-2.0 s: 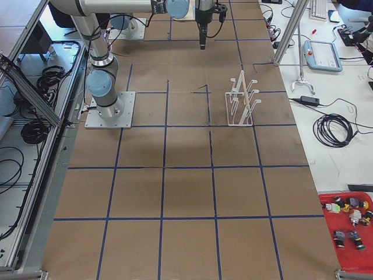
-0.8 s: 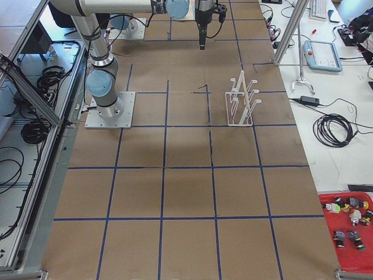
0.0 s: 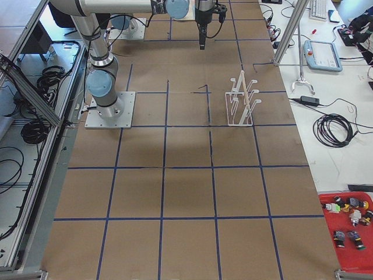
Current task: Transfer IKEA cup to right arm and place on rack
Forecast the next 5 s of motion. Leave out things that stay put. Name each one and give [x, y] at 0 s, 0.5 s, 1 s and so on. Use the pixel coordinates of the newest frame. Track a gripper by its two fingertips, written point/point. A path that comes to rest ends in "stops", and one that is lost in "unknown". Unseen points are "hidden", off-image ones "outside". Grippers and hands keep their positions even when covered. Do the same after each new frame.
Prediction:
robot's left gripper: outside outside outside outside/[198, 5] [196, 11]/[196, 17] [195, 11]/[196, 17] [196, 12]/[196, 16] [197, 13]/[197, 13] outside outside outside

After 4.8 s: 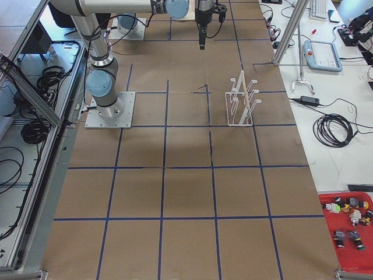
robot's left gripper: outside outside outside [218, 6]/[218, 6] [209, 15]/[208, 15] stops
robot's right gripper: [204, 38]/[202, 49] [203, 38]/[202, 49] [203, 38]/[202, 50] [206, 29]/[199, 42] [221, 12]/[212, 27] [226, 12]/[214, 27] [219, 18]/[207, 31] [212, 16]/[201, 28] [211, 16]/[200, 28] [211, 15]/[200, 27] [214, 14]/[202, 26]

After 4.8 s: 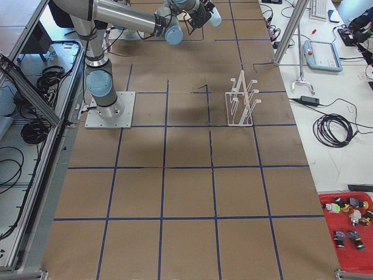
light blue cup: [214, 17] [214, 17] [215, 18] [215, 18] [215, 18] [216, 18] [215, 17] [215, 16] [215, 17] [216, 17] [224, 21]
robot's left gripper: [208, 17]/[208, 17] [208, 17]/[208, 17] [208, 17]/[208, 17] [208, 17]/[208, 17] [208, 17]/[208, 17] [208, 17]/[208, 17] [208, 17]/[208, 17] [208, 17]/[208, 17] [211, 16]/[206, 16] [214, 10]/[204, 12] [219, 1]/[211, 3]
robot's right gripper: [213, 14]/[201, 26] [215, 15]/[203, 27] [218, 16]/[206, 27] [219, 15]/[207, 26] [220, 15]/[208, 26] [221, 16]/[210, 27] [220, 17]/[211, 25] [219, 15]/[211, 23] [219, 15]/[211, 23] [220, 16]/[212, 23] [230, 20]/[221, 28]

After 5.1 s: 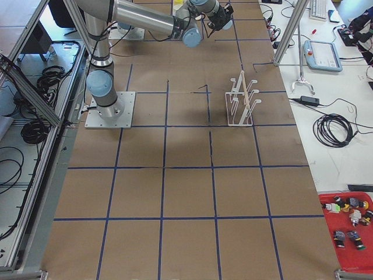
light blue cup: [226, 22] [241, 36] [257, 49] [260, 61] [264, 72] [262, 74] [258, 76] [256, 80] [254, 85] [252, 88] [252, 88]
robot's left gripper: outside/[212, 2] outside/[225, 0] outside/[231, 0] outside/[210, 2] outside outside outside outside outside [178, 0]/[178, 6] [177, 8]/[177, 13]
robot's right gripper: [233, 22]/[224, 30] [246, 35]/[239, 46] [263, 45]/[262, 56] [273, 58]/[276, 68] [268, 69]/[270, 78] [264, 69]/[266, 77] [262, 69]/[264, 78] [261, 71]/[263, 80] [261, 63]/[264, 75] [259, 33]/[261, 47] [244, 13]/[241, 31]

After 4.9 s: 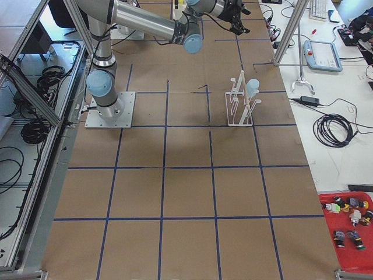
white cup: [178, 12] hidden hidden hidden hidden hidden hidden hidden hidden [232, 6] [229, 8]
robot's left gripper: [177, 7]/[177, 13] [178, 10]/[178, 15] [179, 10]/[179, 16] [181, 12]/[181, 13] [187, 3]/[187, 3] outside outside outside outside [230, 0]/[230, 0] [218, 13]/[218, 13]
robot's right gripper: [245, 13]/[243, 31] [232, 11]/[224, 28] [229, 9]/[220, 24] stops

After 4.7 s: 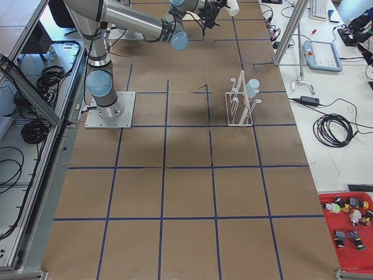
white cup: [232, 6] [228, 8] [224, 10] [221, 12] stops
robot's left gripper: [226, 6]/[226, 6] [216, 14]/[216, 14] stops
robot's right gripper: [229, 10]/[220, 25] [229, 10]/[220, 25] [227, 11]/[218, 26] [217, 14]/[208, 29] [215, 13]/[204, 26] [217, 9]/[206, 22] [222, 8]/[212, 21] [225, 10]/[214, 22] [227, 10]/[216, 22] [227, 10]/[216, 22] [227, 11]/[218, 20]

